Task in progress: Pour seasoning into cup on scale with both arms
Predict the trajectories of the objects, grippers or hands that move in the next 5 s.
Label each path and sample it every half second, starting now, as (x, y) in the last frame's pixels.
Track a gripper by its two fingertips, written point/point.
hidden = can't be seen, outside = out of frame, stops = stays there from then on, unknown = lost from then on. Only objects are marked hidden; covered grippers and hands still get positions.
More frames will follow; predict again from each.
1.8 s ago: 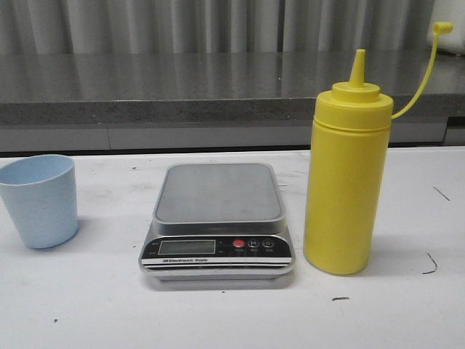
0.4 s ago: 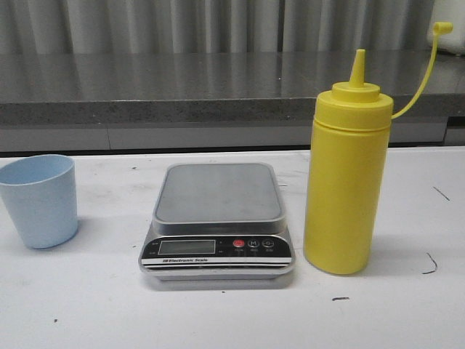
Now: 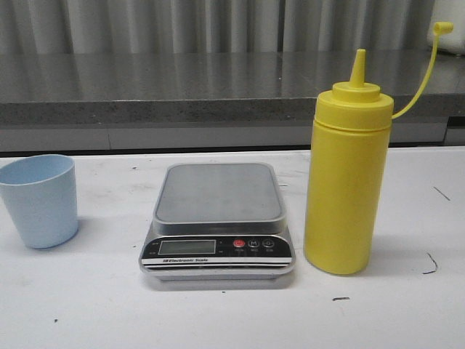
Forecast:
light blue cup: (40, 201) (40, 201) (40, 201) (40, 201) (40, 201) (40, 201) (40, 201) (68, 187) (130, 159) (192, 131) (216, 129)
robot's left gripper: outside outside outside outside outside outside/(7, 164) outside/(27, 182) (12, 183)/(15, 183) (63, 90)/(65, 90) (174, 78)/(176, 78) (191, 118)/(193, 118)

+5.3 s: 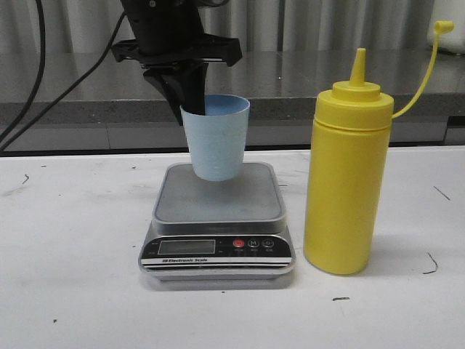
light blue cup: (216, 137) (215, 152) stops
robot's left gripper: (192, 118)/(193, 118) (191, 131)/(194, 131) (182, 117)/(203, 119) outside outside outside stops
robot's right gripper: outside outside outside outside outside outside outside outside outside outside (451, 223)/outside

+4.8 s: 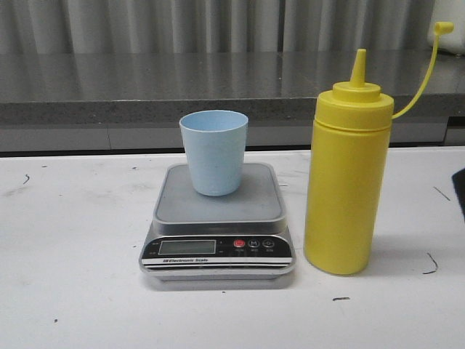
yellow squeeze bottle: (347, 174) (347, 174) (347, 174) (347, 174) (345, 173) (358, 147) (382, 106) (369, 55) (356, 56) (343, 70) (318, 69)
robot's right gripper: outside (432, 224)/outside (382, 189)/(436, 167) (339, 211)/(390, 198) (303, 189)/(350, 179) (306, 185)/(345, 177) (340, 135)/(383, 130) (339, 47)/(375, 29) (350, 75)/(363, 40) (350, 104)/(345, 68) (330, 85)/(313, 50)

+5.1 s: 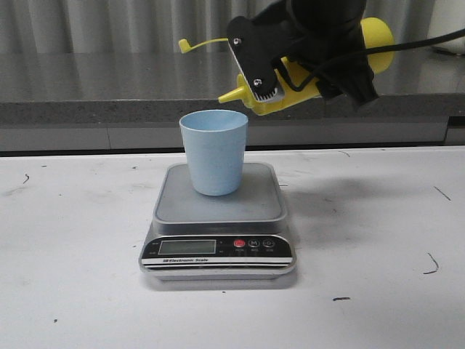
yellow squeeze bottle: (314, 68) (320, 67) hidden hidden hidden (442, 44) (406, 96) (389, 134) (393, 138) stops
robot's right gripper: (329, 87)/(311, 53) (335, 87)/(316, 52) (330, 75)/(331, 34) outside outside (406, 60)/(451, 51) (370, 112)/(411, 106) (357, 146)/(395, 139) (353, 145)/(401, 138) (380, 165)/(434, 160) (463, 121)/outside

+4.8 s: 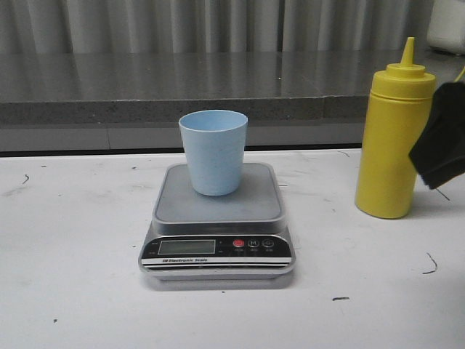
robot's right gripper: (429, 155)/outside outside outside stops

